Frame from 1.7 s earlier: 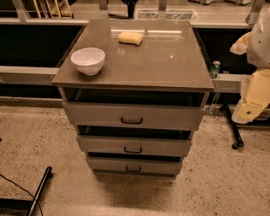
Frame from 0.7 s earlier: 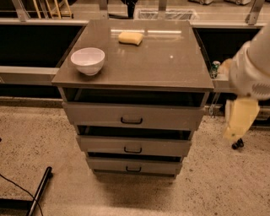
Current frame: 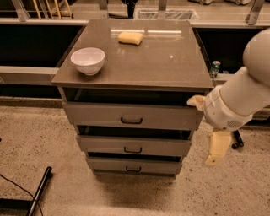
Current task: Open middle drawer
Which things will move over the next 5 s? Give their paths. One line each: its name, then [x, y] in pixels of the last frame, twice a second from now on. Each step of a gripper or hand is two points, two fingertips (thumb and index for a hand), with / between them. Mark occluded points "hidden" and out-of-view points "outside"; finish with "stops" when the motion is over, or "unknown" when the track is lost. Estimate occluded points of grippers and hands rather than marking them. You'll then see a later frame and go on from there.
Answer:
robot gripper: [188, 102]/[208, 164] [187, 112]/[203, 170] [183, 133]/[191, 184] [181, 135]/[190, 186] [181, 136]/[189, 187] [176, 134]/[187, 185] [175, 134]/[186, 184] [174, 139]/[185, 187] [172, 142]/[184, 188] [171, 140]/[182, 186] [172, 135]/[181, 179]

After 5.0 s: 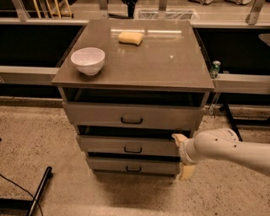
robot gripper: [172, 135]/[181, 179] [171, 135]/[179, 178] [170, 136]/[177, 175] [168, 136]/[174, 171] [166, 137]/[170, 167] [166, 136]/[172, 169] [167, 134]/[173, 171] [167, 134]/[173, 170] [166, 137]/[170, 162] [166, 138]/[168, 154] [165, 138]/[167, 154]

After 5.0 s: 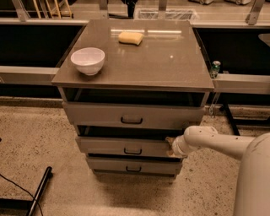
gray drawer with black handle: [133, 142] [133, 142] [133, 142] [133, 143] [133, 145] [133, 145] [133, 145] [133, 145] [133, 145] [133, 147] [133, 149]
robot gripper: [165, 138]/[167, 154] [166, 139]/[170, 163] [166, 139]/[170, 165] [166, 140]/[170, 166] [165, 142]/[172, 171] [167, 140]/[172, 172] [168, 137]/[172, 173] [169, 138]/[171, 171] [168, 142]/[170, 163] [168, 145]/[169, 159] [168, 148]/[169, 161]

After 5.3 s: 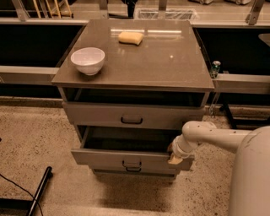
gray drawer with black handle: [133, 149] [133, 150] [133, 150] [133, 150] [133, 151] [132, 153] [132, 157] stops
robot gripper: [168, 149]/[169, 162] [168, 147]/[171, 169] [170, 138]/[174, 176] [167, 147]/[173, 183] [166, 154]/[171, 183] [166, 159]/[172, 185] [167, 166]/[176, 191] [167, 158]/[178, 194] [164, 159]/[175, 200] [163, 162]/[174, 199] [163, 166]/[170, 190]
human hand: outside outside outside [235, 46]/[231, 41] [219, 66]/[212, 60] [219, 67]/[211, 62] outside outside outside outside outside

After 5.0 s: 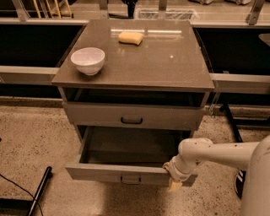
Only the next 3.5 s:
gray drawer with black handle: [132, 157] [132, 160] [132, 162] [132, 162] [132, 162] [132, 162] [131, 163] [131, 165]
robot gripper: [163, 166]/[170, 190] [164, 171]/[172, 196] [162, 163]/[175, 202] [163, 164]/[175, 205] [159, 165]/[171, 208] [159, 173]/[168, 203] [158, 178]/[162, 195] [159, 183]/[162, 196]

